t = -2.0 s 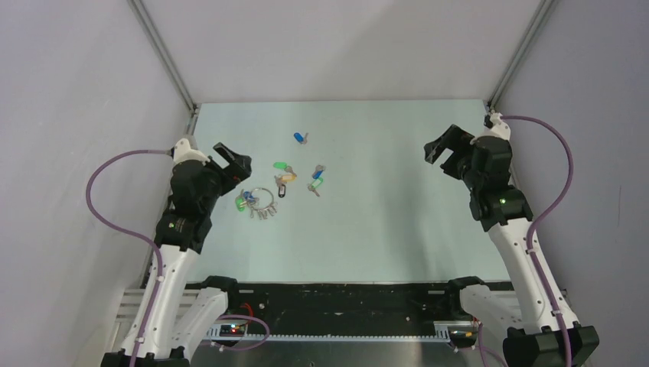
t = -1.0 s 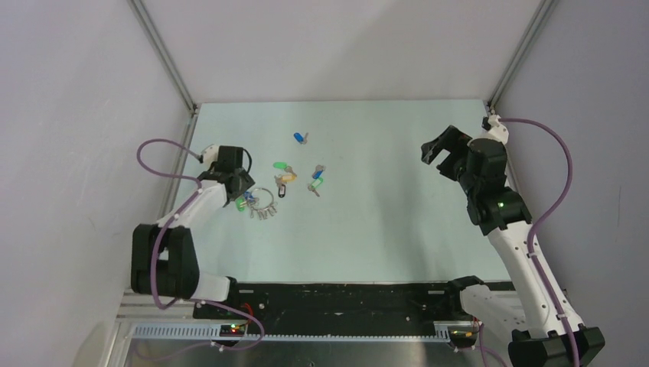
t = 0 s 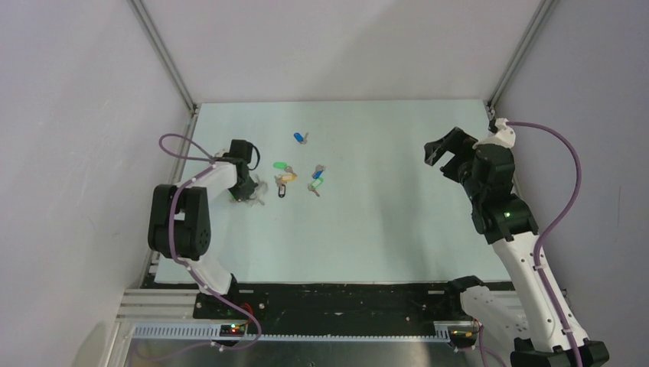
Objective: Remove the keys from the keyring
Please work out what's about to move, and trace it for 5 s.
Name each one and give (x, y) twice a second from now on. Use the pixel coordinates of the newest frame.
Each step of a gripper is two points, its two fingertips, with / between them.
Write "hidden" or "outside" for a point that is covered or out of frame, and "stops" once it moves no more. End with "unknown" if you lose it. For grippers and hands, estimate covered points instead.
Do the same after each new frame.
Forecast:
large metal keyring with clips: (256, 191) (233, 179) (290, 174) (306, 178) (312, 171) (314, 171) (315, 180) (318, 181) (331, 160) (345, 138) (348, 135)
key with green tag: hidden (231, 193) hidden (322, 198) (316, 190) (319, 190) (320, 200) (322, 201) (335, 181) (346, 166) (348, 165)
key with blue tag: hidden (232, 177) hidden (310, 189) (317, 178) (313, 181) (314, 182) (316, 177) (326, 156) (342, 136) (344, 132)
robot's left gripper: (245, 197)/(245, 197) (229, 165)/(229, 165) (289, 163)/(289, 163) (312, 171)/(312, 171) (311, 156)/(311, 156) (311, 155)/(311, 155) (314, 168)/(314, 168) (318, 171)/(318, 171) (286, 162)/(312, 181) (305, 168)/(324, 183) (330, 166)/(345, 185)
robot's right gripper: (428, 145)/(454, 158) (413, 149)/(439, 157) (368, 170)/(390, 161) (341, 197)/(355, 177) (332, 206)/(344, 182) (318, 201)/(329, 177) (331, 181)/(343, 154) (322, 174)/(322, 174) (339, 154)/(339, 154) (355, 132)/(355, 132) (358, 129)/(358, 129)

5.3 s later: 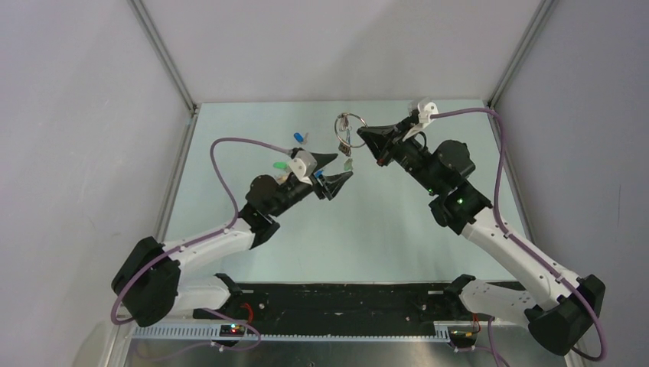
large metal keyring with clips: (350, 133) (352, 131) (359, 129) (335, 177) (314, 200) (306, 191) (298, 202) (328, 167) (319, 189) (322, 192) (325, 194)
key with green tag: (349, 164) (350, 160) (352, 160) hidden hidden (317, 182) (306, 163) (314, 158) (318, 162) (320, 165) (321, 167)
key with blue tag: (346, 130) (348, 127) (355, 125) (312, 182) (299, 210) (319, 208) hidden (336, 151) (321, 226) (325, 215) (326, 195)
robot's left gripper: (338, 155)/(352, 171) (351, 155)/(355, 161) (356, 159)/(356, 159) (344, 172)/(344, 172) (313, 175)/(313, 175) (299, 159)/(299, 159) (299, 154)/(299, 154) (312, 150)/(312, 150) (316, 153)/(316, 153) (320, 158)/(320, 158) (322, 160)/(322, 160)
robot's right gripper: (360, 128)/(360, 128) (362, 127)/(362, 127) (366, 126)/(366, 126) (370, 135)/(392, 131) (356, 172)/(371, 156) (342, 180)/(354, 159) (344, 178)/(356, 157) (332, 187)/(339, 165) (320, 182)/(328, 161) (315, 180)/(321, 162) (315, 180)/(317, 174)

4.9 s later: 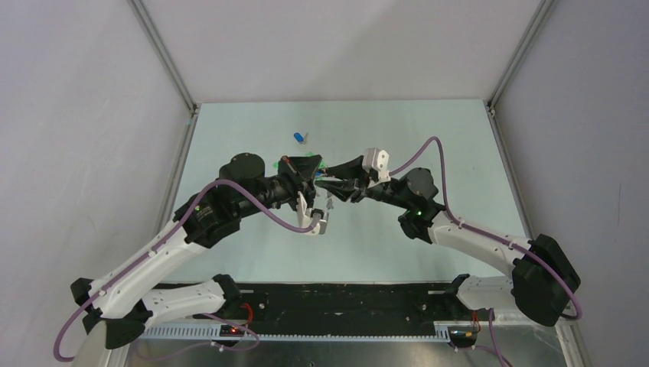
large metal keyring with clips: (324, 193) (327, 193) (333, 184) (336, 183) (337, 188) (349, 178) (376, 160) (398, 155) (400, 157) (390, 163) (381, 161)
key with green tag: (321, 167) (321, 167) (321, 166) (322, 166) (325, 171) hidden hidden (272, 169) stops
key with blue tag: (330, 202) (321, 189) (327, 189) (331, 195) (333, 203) (351, 193) (377, 166) (388, 162) (389, 175) (375, 183) (366, 183)
robot's left gripper: (321, 160)/(321, 160) (322, 160)/(322, 160) (320, 162)/(320, 162) (319, 162)/(319, 162) (326, 169)/(326, 169) (338, 201)/(338, 201) (326, 180)/(326, 180) (268, 156)/(268, 156) (263, 167)/(283, 158) (292, 136)/(317, 147) (324, 161)/(343, 186)
robot's right gripper: (315, 180)/(318, 171) (315, 178)/(316, 176) (321, 167)/(322, 165) (323, 165)/(324, 164) (325, 168)/(326, 167) (345, 153)/(347, 153) (374, 139)/(376, 139) (396, 138)/(398, 138) (401, 140)/(402, 140) (385, 145)/(387, 144) (376, 141)/(377, 139)

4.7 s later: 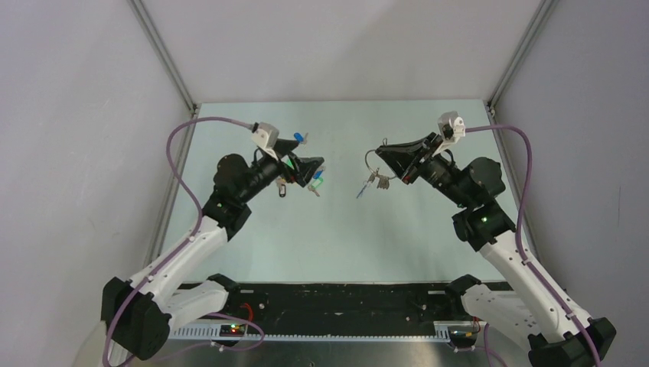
large metal keyring with clips: (381, 166) (380, 157) (380, 155) (381, 154) (387, 152) (387, 160) (343, 169) (334, 183) (292, 216) (299, 221) (325, 196)
key with blue tag: (365, 187) (367, 180) (369, 179) (373, 172) (373, 169) (358, 168) hidden hidden (317, 182) stops
robot's left gripper: (301, 143)/(323, 158) (337, 161)/(355, 190) (356, 154)/(372, 183) (371, 165)/(377, 176) (376, 172)/(376, 172) (357, 173)/(357, 173) (343, 172)/(343, 172) (322, 177)/(322, 177) (314, 174)/(314, 174) (316, 175)/(316, 175) (319, 174)/(319, 174)
robot's right gripper: (378, 147)/(379, 146) (377, 135)/(378, 133) (377, 133)/(378, 132) (377, 132)/(378, 131) (383, 129)/(384, 128) (386, 137)/(387, 136) (375, 155)/(383, 148) (350, 192)/(356, 177) (334, 197)/(339, 177) (326, 198)/(330, 178) (319, 198)/(323, 177)

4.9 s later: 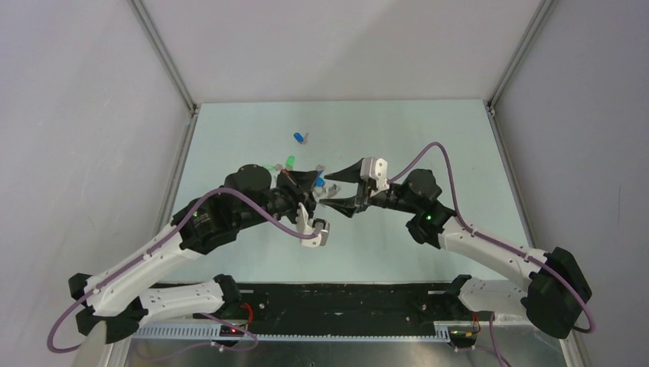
large metal keyring with clips: (324, 194) (329, 205) (329, 198) (333, 191) (338, 196) (344, 200) (351, 201) (367, 180) (386, 163) (406, 164) (414, 164)
key with blue tag: (319, 183) (324, 182) (325, 181) (327, 180) (331, 181) (337, 185) (345, 188) (340, 185) (331, 180) (314, 176) (306, 174)
robot's left gripper: (318, 175)/(318, 175) (323, 173)/(323, 173) (324, 172)/(324, 172) (324, 172)/(324, 172) (329, 175)/(329, 175) (334, 184)/(334, 184) (346, 190)/(346, 190) (353, 218)/(353, 218) (330, 178)/(330, 178) (313, 171)/(313, 171) (289, 159)/(312, 156)
robot's right gripper: (319, 199)/(324, 177) (318, 195)/(320, 181) (320, 190)/(320, 187) (323, 184)/(324, 182) (327, 176)/(328, 175) (334, 182)/(334, 181) (345, 181)/(346, 180) (364, 155)/(366, 154) (390, 146)/(392, 146) (411, 147)/(413, 147) (415, 147)/(417, 148)

